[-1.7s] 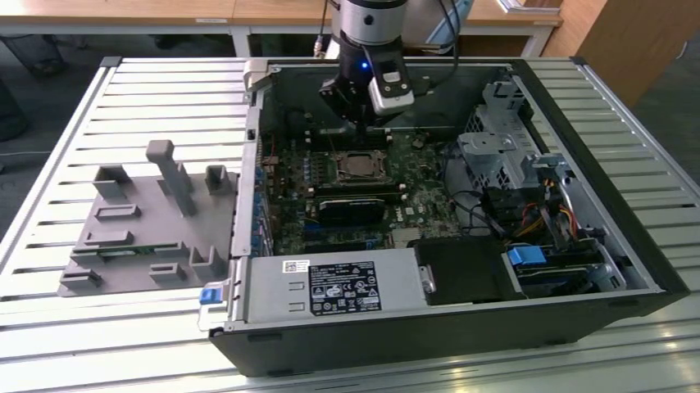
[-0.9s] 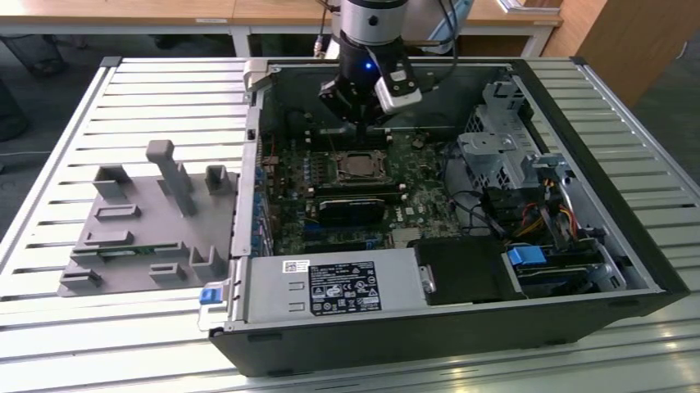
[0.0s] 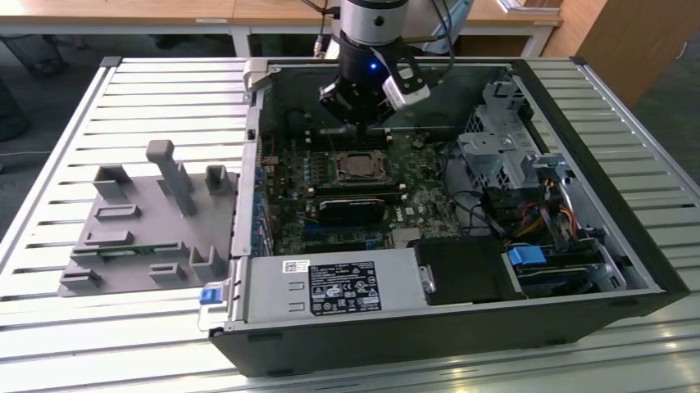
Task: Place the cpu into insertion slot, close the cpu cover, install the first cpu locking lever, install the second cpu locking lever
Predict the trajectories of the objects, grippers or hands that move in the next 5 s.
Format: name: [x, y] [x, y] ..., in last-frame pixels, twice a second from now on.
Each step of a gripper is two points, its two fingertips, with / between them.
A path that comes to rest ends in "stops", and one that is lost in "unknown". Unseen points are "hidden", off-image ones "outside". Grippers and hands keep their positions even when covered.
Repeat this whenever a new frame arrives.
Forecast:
gripper: [360, 142]/[360, 142] [360, 142]/[359, 142] [359, 142]/[359, 142] [359, 142]/[359, 142] [355, 142]/[354, 142] [350, 142]/[350, 142] [345, 142]/[345, 142] [344, 143]/[344, 143] [332, 143]/[332, 143] [321, 143]/[321, 143] [319, 141]/[318, 141]

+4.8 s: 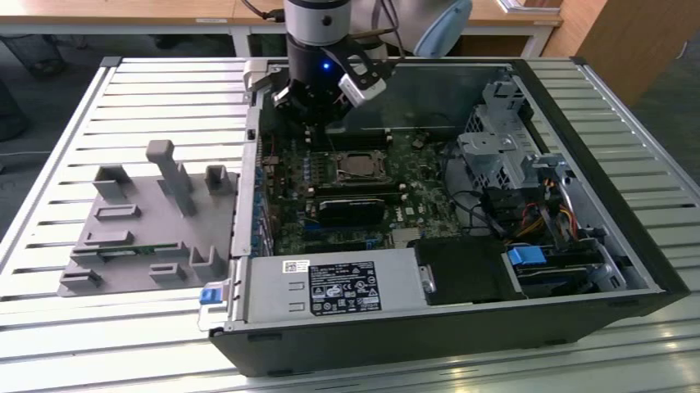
metal cpu locking lever: [330, 139] [330, 139] [330, 139] [330, 139] [330, 139] [332, 138] [335, 138] [338, 138] [343, 139] [349, 140] [350, 141]
gripper: [319, 142]/[319, 142] [319, 140]/[318, 140] [318, 137]/[318, 137] [319, 136]/[318, 136] [321, 136]/[320, 136] [324, 135]/[324, 135] [327, 134]/[327, 134] [333, 134]/[332, 134] [341, 133]/[340, 133] [346, 133]/[346, 133] [346, 132]/[346, 132]

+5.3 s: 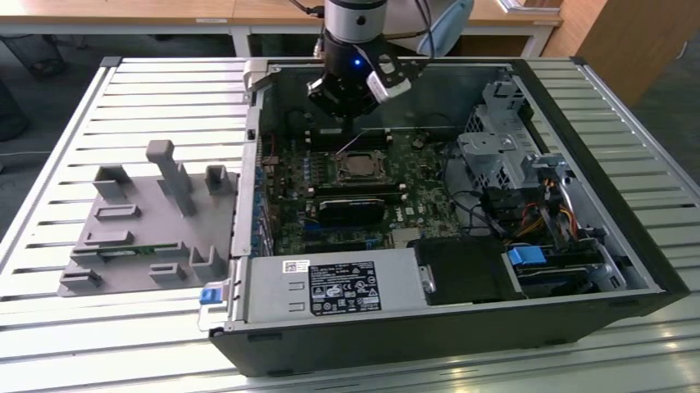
gripper: [348, 133]/[347, 133] [351, 135]/[351, 135] [352, 137]/[352, 137] [353, 137]/[353, 137] [354, 137]/[354, 137] [358, 138]/[358, 138] [362, 139]/[361, 139] [364, 140]/[363, 140] [365, 142]/[364, 142] stops

